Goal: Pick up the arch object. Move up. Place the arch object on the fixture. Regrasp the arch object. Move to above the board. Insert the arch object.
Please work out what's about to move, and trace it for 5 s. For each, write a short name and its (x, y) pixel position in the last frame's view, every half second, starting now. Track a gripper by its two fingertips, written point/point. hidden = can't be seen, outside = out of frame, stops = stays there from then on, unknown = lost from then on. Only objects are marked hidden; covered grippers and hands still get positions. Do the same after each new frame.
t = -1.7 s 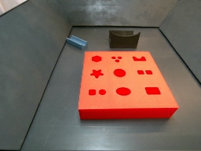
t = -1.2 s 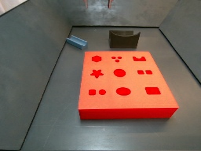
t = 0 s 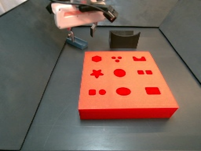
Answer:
blue arch block: (77, 42) (78, 42) (79, 41) (78, 42) (77, 40) (77, 34) (76, 24) (75, 11) (76, 2) (85, 1) (95, 1)
gripper: (92, 37)/(75, 41) (91, 43)/(75, 48) (86, 45)/(80, 47) (85, 45)/(78, 47) (85, 45)/(78, 47) (84, 37)/(77, 39) (84, 28)/(76, 30) (83, 16)/(75, 18) (83, 3)/(74, 5) (93, 4)/(82, 5) (102, 5)/(91, 5)

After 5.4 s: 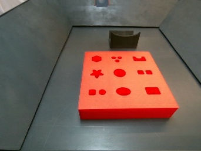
blue arch block: (102, 2) (109, 1) (115, 2) (121, 4) (124, 9) (125, 21) (124, 32) (124, 34) stops
gripper: (108, 5)/(98, 5) (115, 4)/(105, 5) (121, 4)/(111, 4) (128, 4)/(118, 4) (133, 6)/(123, 7) (130, 23)/(122, 23) (130, 34)/(122, 34) (135, 34)/(117, 34) (138, 22)/(118, 21) (142, 8)/(120, 7) (145, 2)/outside

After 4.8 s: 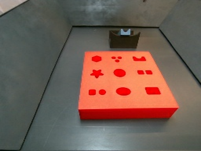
blue arch block: (124, 35) (124, 35) (124, 35) (124, 35) (124, 35) (124, 35) (124, 35) (124, 35) (124, 35) (124, 35) (125, 25)
gripper: (145, 1)/outside (144, 2)/outside (143, 2)/outside outside outside outside (137, 6)/(116, 4) (134, 21)/(114, 21) (133, 31)/(114, 32) (133, 31)/(115, 32) (129, 27)/(120, 27)

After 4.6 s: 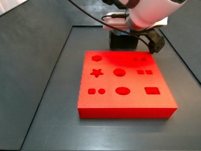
blue arch block: (124, 35) (125, 23) (127, 11) hidden hidden hidden hidden (100, 1) (106, 2) (123, 27) (133, 37)
gripper: (133, 31)/(115, 32) (129, 25)/(121, 25) (132, 10)/(123, 10) outside outside outside outside outside outside (132, 19)/(117, 18) (140, 30)/(127, 29)

